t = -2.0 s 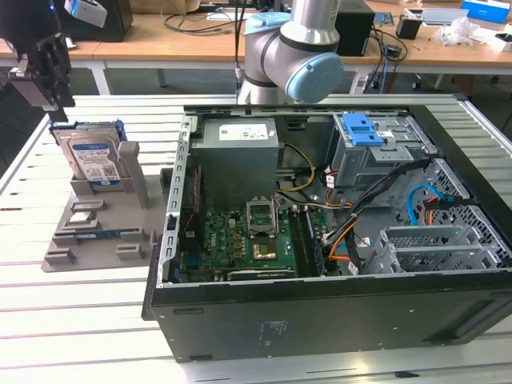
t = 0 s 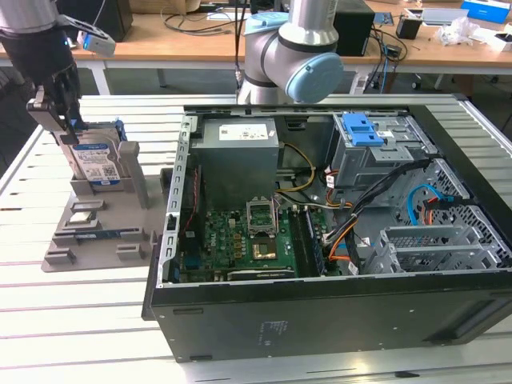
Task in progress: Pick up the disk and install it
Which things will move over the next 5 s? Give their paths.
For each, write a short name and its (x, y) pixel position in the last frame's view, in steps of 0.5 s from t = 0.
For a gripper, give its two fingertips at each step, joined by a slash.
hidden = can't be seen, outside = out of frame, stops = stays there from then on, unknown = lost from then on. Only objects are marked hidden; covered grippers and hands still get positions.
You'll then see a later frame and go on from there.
hard disk in blue caddy: (95, 156) (95, 155) (94, 153) (94, 152) (93, 149) (91, 143) (90, 138) (88, 132) (86, 126) (83, 119) (79, 108)
black two-finger gripper: (70, 144)/(78, 129) (72, 145)/(78, 132) (73, 147)/(78, 135) (74, 148)/(78, 138) (74, 146)/(77, 137) (71, 140)/(74, 131) (68, 134)/(71, 125) (64, 126)/(68, 117) (61, 118)/(65, 110) (57, 111)/(61, 103) (52, 99)/(56, 91)

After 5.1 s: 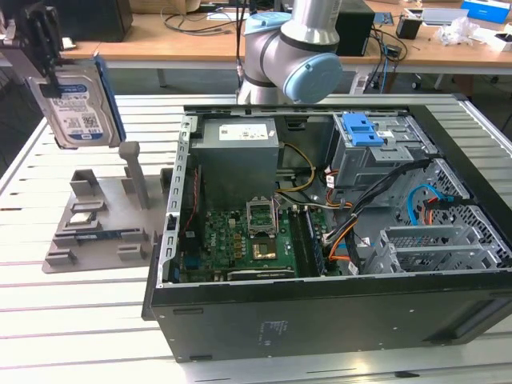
hard disk in blue caddy: (78, 106) (75, 97) (73, 89) (71, 83) (67, 75) (64, 67) (61, 59) (57, 50) (54, 41) (51, 32) (47, 23)
black two-finger gripper: (51, 97)/(55, 89) (47, 87)/(51, 79) (44, 79)/(48, 71) (41, 73)/(45, 65) (36, 63)/(41, 56) (32, 55)/(37, 48) (28, 46)/(33, 39) (23, 35)/(28, 28) (19, 25)/(24, 18) (14, 14)/(20, 9) (10, 4)/(15, 0)

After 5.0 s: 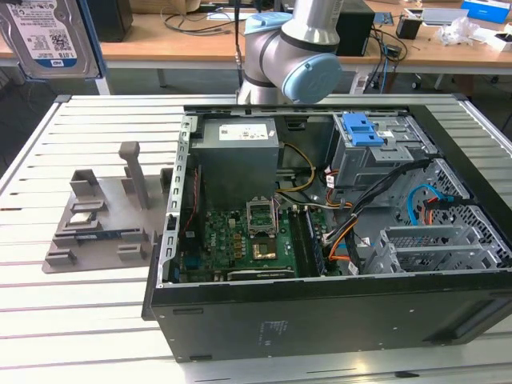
hard disk in blue caddy: (47, 23) (48, 23) (53, 23) (62, 23) (72, 23) (82, 23) (93, 23) (106, 22) (121, 22) (132, 22) (142, 22)
black two-finger gripper: (10, 4)/(15, 0) (10, 4)/(16, 0) (16, 4)/(22, 0) (26, 4)/(31, 0) (37, 4)/(42, 0) (47, 4)/(52, 0) (60, 4)/(65, 0) (75, 5)/(79, 0) (91, 5)/(95, 0) (104, 5)/(107, 0) (115, 5)/(118, 0)

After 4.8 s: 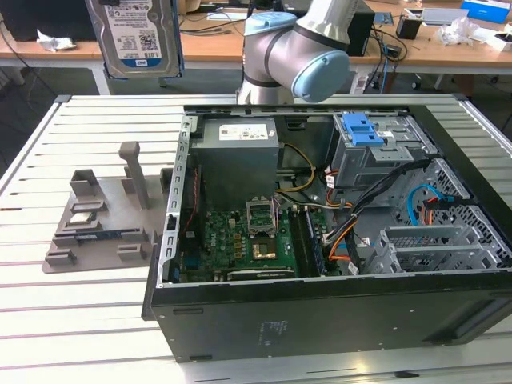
hard disk in blue caddy: (138, 22) (149, 22) (162, 22) (175, 22) (186, 22) (196, 22) (213, 22) (227, 21) (238, 21) (241, 23) (244, 24)
black two-finger gripper: (110, 5)/(113, 0) (122, 5)/(125, 0) (136, 5)/(139, 0) (151, 6)/(154, 0) (163, 6)/(165, 0) (174, 6)/(176, 0) (194, 6)/(195, 0) (209, 6)/(210, 0) (221, 6)/(222, 0) (224, 9)/(225, 2) (227, 11)/(227, 4)

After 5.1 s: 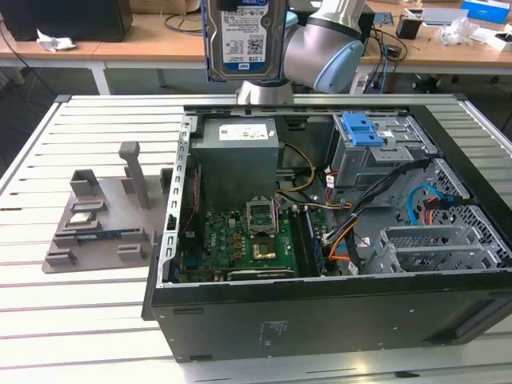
hard disk in blue caddy: (245, 25) (247, 26) (249, 28) (251, 29) (253, 31) (255, 32) (257, 34) (259, 36) (261, 37) (263, 39) (266, 41)
black two-finger gripper: (227, 11)/(228, 4) (229, 13)/(230, 6) (231, 15)/(232, 7) (233, 16)/(234, 9) (236, 18)/(236, 10) (237, 20)/(237, 12) (239, 21)/(239, 13) (242, 22)/(242, 14) (244, 24)/(244, 16) (247, 25)/(246, 17) (249, 27)/(249, 19)

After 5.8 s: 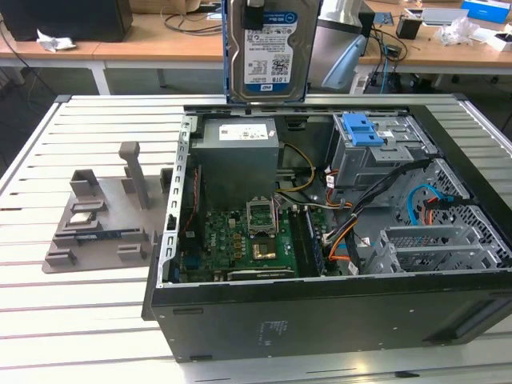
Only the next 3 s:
hard disk in blue caddy: (270, 43) (272, 45) (274, 46) (276, 48) (278, 49) (280, 51) (283, 53)
black two-finger gripper: (253, 30)/(252, 22) (255, 31)/(254, 23) (257, 33)/(256, 25) (259, 34)/(258, 26) (261, 35)/(260, 27) (264, 37)/(263, 29) (267, 39)/(266, 31)

